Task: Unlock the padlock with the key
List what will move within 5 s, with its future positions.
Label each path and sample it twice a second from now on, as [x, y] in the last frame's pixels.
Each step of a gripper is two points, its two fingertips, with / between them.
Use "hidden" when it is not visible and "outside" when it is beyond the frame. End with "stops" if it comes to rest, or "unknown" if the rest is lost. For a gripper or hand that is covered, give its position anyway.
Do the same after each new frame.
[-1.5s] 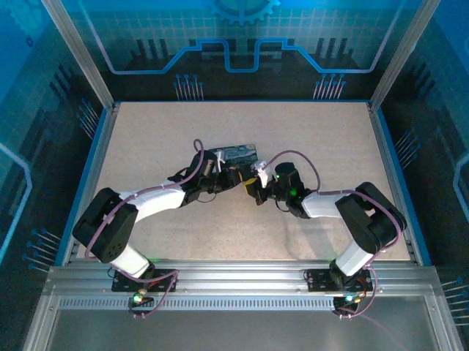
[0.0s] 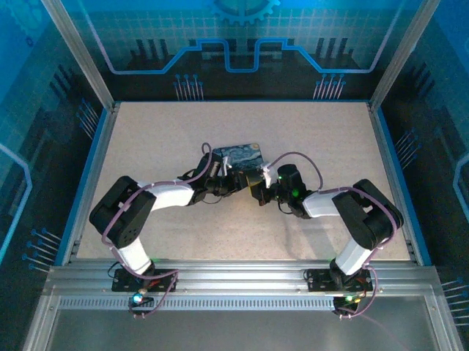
robot's left gripper: [242, 187]/[248, 184] [236, 190]/[246, 184] [233, 192]/[241, 185] [235, 193]/[242, 185] [237, 192]/[242, 185] [238, 191]/[243, 184] [239, 187]/[240, 186] [238, 189]/[239, 187] stops
robot's right gripper: [249, 187]/[249, 187] [251, 190]/[251, 190] [248, 192]/[248, 192] [246, 192]/[246, 192] [244, 193]/[244, 193] [243, 191]/[243, 191] [243, 190]/[243, 190] [245, 192]/[252, 194] [246, 194]/[265, 178] [249, 212]/[257, 186] [244, 203]/[248, 188]

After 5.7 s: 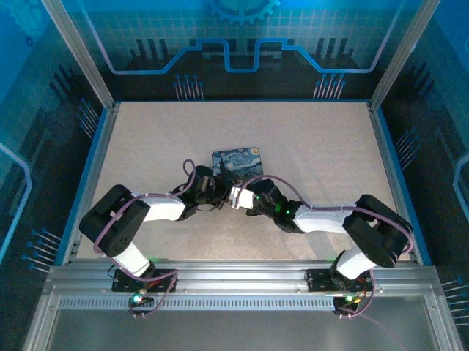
small blue padlock: hidden hidden hidden hidden hidden hidden [245, 185] [247, 187] [247, 191] [247, 196] [247, 196]
small silver key: hidden hidden hidden hidden hidden hidden [249, 190] [252, 192] [251, 196] [249, 203] [248, 203]
robot's left gripper: [237, 190]/[238, 189] [238, 188]/[238, 187] [238, 186]/[238, 186] [237, 184]/[237, 184] [236, 186]/[237, 184] [228, 185]/[233, 177] [202, 174]/[215, 160] [205, 166]/[222, 156] [205, 171]/[222, 163] [202, 182]/[218, 172] [202, 187]/[218, 177]
robot's right gripper: [242, 195]/[244, 188] [243, 192]/[244, 190] [243, 189]/[243, 189] [242, 187]/[242, 187] [241, 188]/[241, 188] [247, 187]/[247, 187] [253, 190]/[253, 190] [255, 192]/[255, 192] [255, 196]/[255, 196] [256, 198]/[264, 199] [248, 174]/[256, 175]

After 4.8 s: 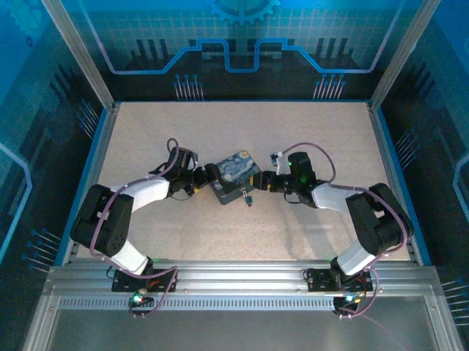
small blue padlock: [248, 198] [246, 194] [246, 194] [246, 194] [246, 194] [246, 194] [246, 193] [247, 193] [247, 191] [255, 185] [261, 194]
small silver key: [250, 205] [245, 200] [245, 200] [245, 200] [245, 200] [245, 200] [245, 200] [245, 199] [245, 197] [253, 192] [260, 201]
robot's left gripper: [203, 186]/[219, 176] [202, 188]/[218, 178] [202, 188]/[218, 178] [202, 188]/[218, 178] [202, 188]/[218, 178] [202, 188]/[218, 178] [202, 188]/[217, 178] [201, 189]/[217, 179] [201, 189]/[217, 179] [199, 188]/[215, 178] [195, 180]/[211, 170]
robot's right gripper: [251, 180]/[260, 181] [249, 178]/[259, 178] [251, 185]/[258, 185] [246, 189]/[251, 188] [246, 189]/[250, 189] [246, 189]/[249, 189] [245, 190]/[246, 190] [247, 190]/[247, 190] [249, 186]/[249, 186] [257, 180]/[257, 180] [264, 186]/[264, 186]

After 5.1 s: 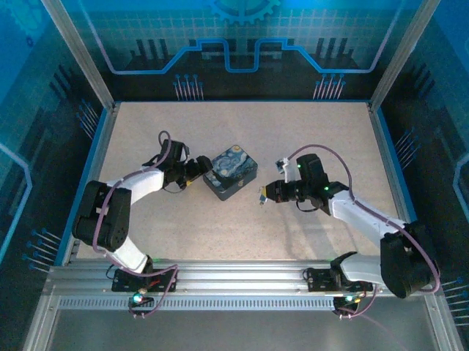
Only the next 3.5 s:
small blue padlock: [262, 196] [261, 209] [260, 221] stops
small silver key: [262, 203] [261, 216] [260, 229] stops
robot's left gripper: [194, 178]/[210, 168] [191, 160]/[208, 151] [173, 155]/[193, 146] [164, 159]/[185, 151] [146, 158]/[171, 151] [127, 168]/[153, 157] [131, 171]/[157, 163] [139, 165]/[165, 160]
robot's right gripper: [264, 191]/[264, 191] [262, 220]/[262, 220] [259, 221]/[260, 221] [257, 217]/[261, 217] [273, 187]/[281, 187] [310, 168]/[335, 171] [308, 173]/[334, 173] [303, 167]/[328, 164]

